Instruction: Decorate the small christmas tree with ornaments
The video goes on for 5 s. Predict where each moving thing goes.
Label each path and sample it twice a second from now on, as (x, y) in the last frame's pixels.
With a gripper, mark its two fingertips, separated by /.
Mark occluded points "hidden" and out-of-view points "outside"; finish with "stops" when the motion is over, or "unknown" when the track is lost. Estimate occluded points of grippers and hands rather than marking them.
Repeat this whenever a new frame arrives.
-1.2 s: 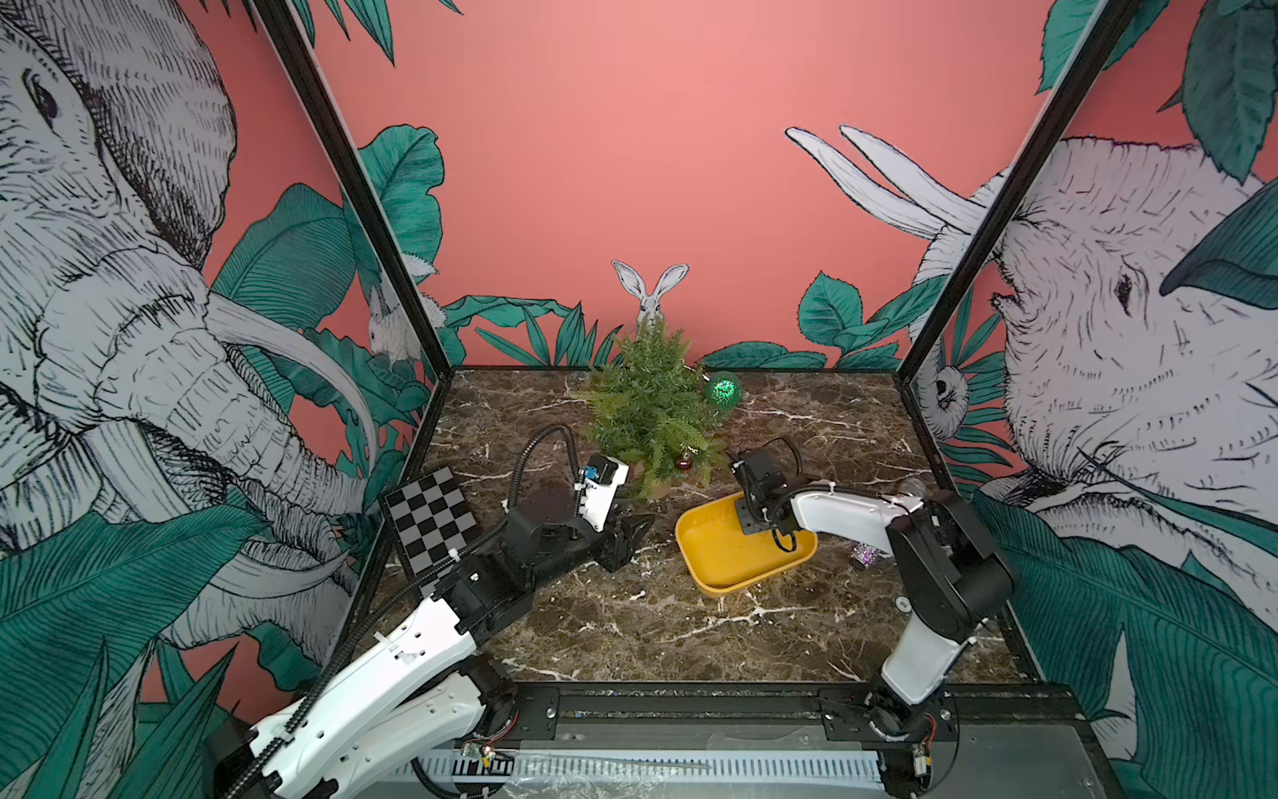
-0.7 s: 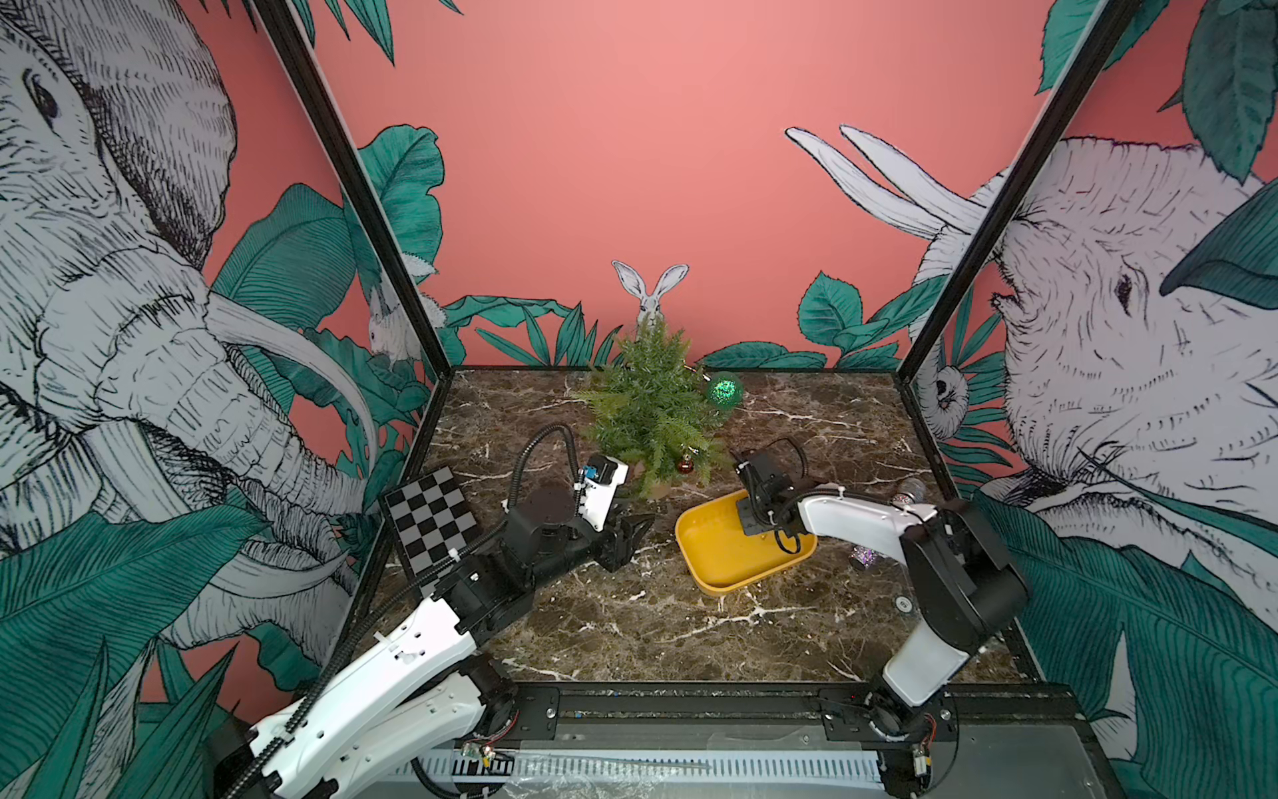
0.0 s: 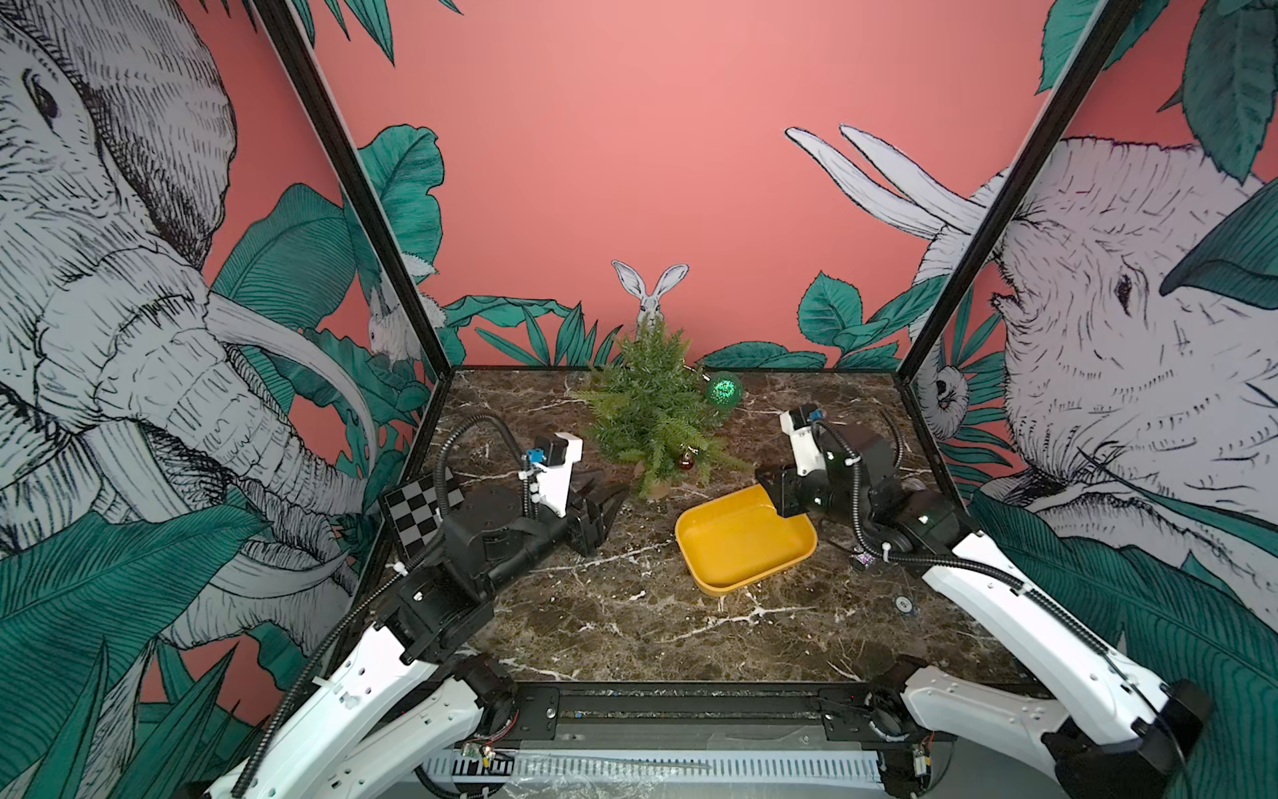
robot's left gripper: (604, 473)/(628, 486) (594, 424)/(605, 427) (585, 433)/(596, 437) (574, 437)/(588, 439) (576, 439)/(592, 441) (575, 434)/(597, 438) (581, 424)/(604, 428) (586, 425)/(602, 428) stops
robot's right gripper: (758, 473)/(771, 470) (702, 411)/(714, 407) (638, 400)/(649, 395) (600, 389)/(610, 384) (585, 386)/(594, 380) (584, 389)/(593, 383) (586, 399)/(596, 393) (592, 388)/(601, 382) (595, 393)/(604, 388) (601, 384)/(610, 379) (613, 390)/(622, 385)

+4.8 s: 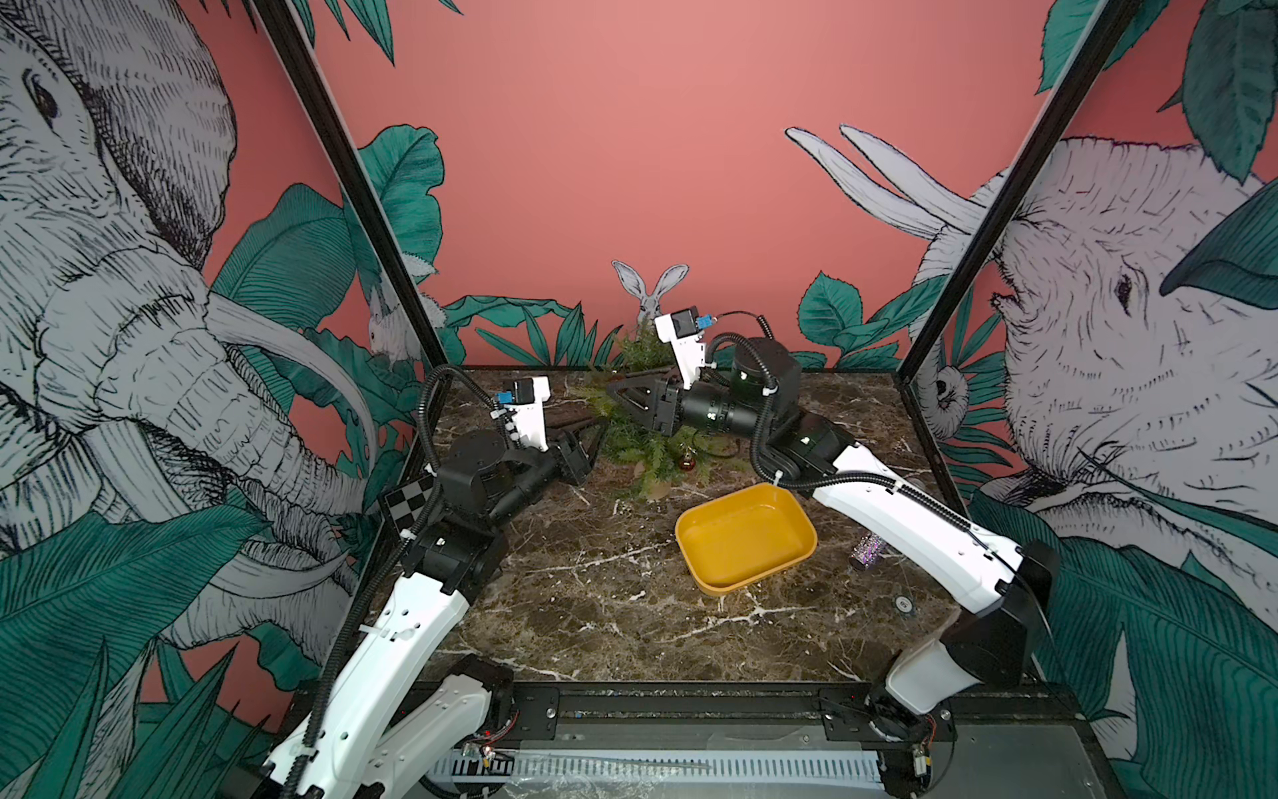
robot's left gripper: (591, 417)/(606, 419) (592, 417)/(607, 418) (591, 411)/(606, 413) (585, 416)/(601, 417) (578, 434)/(600, 437) (610, 463)/(639, 475) (588, 485)/(631, 501) (554, 512)/(604, 517) (471, 484)/(524, 474) (460, 495)/(509, 484) (486, 478)/(534, 477)
robot's right gripper: (608, 388)/(616, 383) (614, 398)/(623, 393) (620, 411)/(631, 404) (639, 411)/(651, 402) (676, 445)/(693, 433) (719, 477)/(754, 462) (753, 510)/(792, 497) (794, 516)/(851, 518) (864, 478)/(923, 496) (855, 492)/(908, 505) (841, 474)/(893, 483)

